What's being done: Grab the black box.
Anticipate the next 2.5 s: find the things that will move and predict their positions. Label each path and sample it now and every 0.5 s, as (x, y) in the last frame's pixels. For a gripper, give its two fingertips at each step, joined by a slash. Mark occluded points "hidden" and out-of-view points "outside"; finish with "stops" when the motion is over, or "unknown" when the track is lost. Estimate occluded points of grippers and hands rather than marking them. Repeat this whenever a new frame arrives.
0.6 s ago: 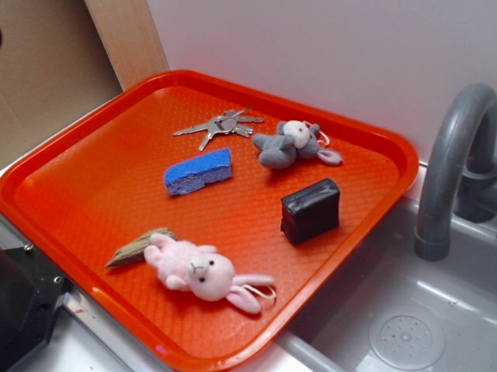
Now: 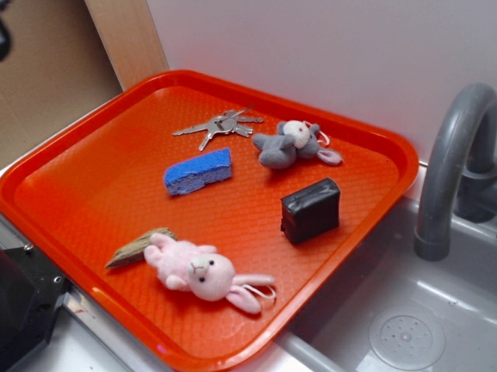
black box: (311, 211) (311, 211) (311, 211) (311, 211) (311, 211) (272, 174)
robot's right gripper: outside/(8, 53) (105, 38)/(146, 53) (259, 97)/(312, 124) (293, 167)/(340, 198) (301, 210)/(342, 241) (268, 192)/(293, 215)

